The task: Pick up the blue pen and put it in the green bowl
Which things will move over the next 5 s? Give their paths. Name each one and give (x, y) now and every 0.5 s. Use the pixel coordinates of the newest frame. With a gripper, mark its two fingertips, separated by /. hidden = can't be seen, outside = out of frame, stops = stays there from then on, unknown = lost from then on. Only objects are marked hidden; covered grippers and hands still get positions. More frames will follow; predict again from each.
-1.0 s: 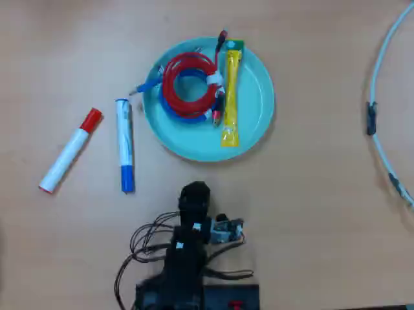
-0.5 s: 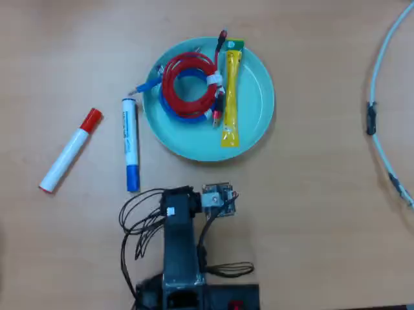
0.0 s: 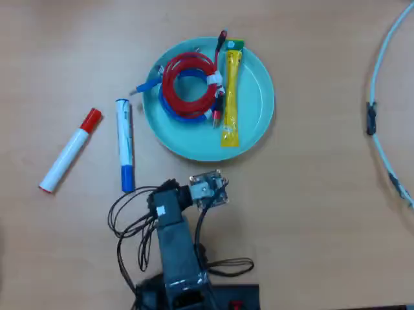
blue-capped white marker: (125, 145) (131, 145) (131, 145) (131, 145) (126, 145) (130, 145) (127, 145) (125, 145) (124, 140) (116, 144) (128, 133)
gripper: (167, 195)/(167, 195) (153, 171)/(157, 173) (124, 160)/(146, 167) (99, 164)/(134, 163) (91, 155)/(125, 152) (84, 154)/(123, 153) (87, 157)/(125, 157) (108, 156)/(122, 156) (115, 154)/(118, 154) (108, 156)/(111, 156) (102, 148)/(105, 148)

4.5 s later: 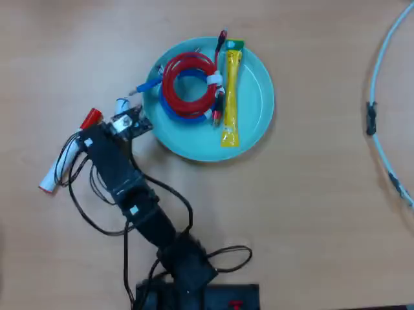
blue-capped white marker: (116, 144) (128, 133) (140, 121) (175, 115) (199, 115) (209, 119) (213, 122) (219, 125) (217, 128) stops
coiled red cable: (193, 83) (193, 83) (193, 83) (193, 83) (193, 83) (193, 83) (193, 83) (193, 83) (191, 77) stops
coiled blue cable: (184, 95) (184, 95) (184, 95) (184, 95) (184, 95) (184, 95) (184, 95) (184, 95) (182, 88) stops
gripper: (108, 156)/(111, 156) (102, 148)/(105, 148) (129, 128)/(132, 129) (155, 111)/(157, 113) (184, 109)/(185, 112) (191, 116)/(192, 119) (194, 128)/(195, 131) (194, 122)/(196, 127) (190, 111)/(199, 134) (173, 111)/(187, 137) (160, 148)/(160, 148)

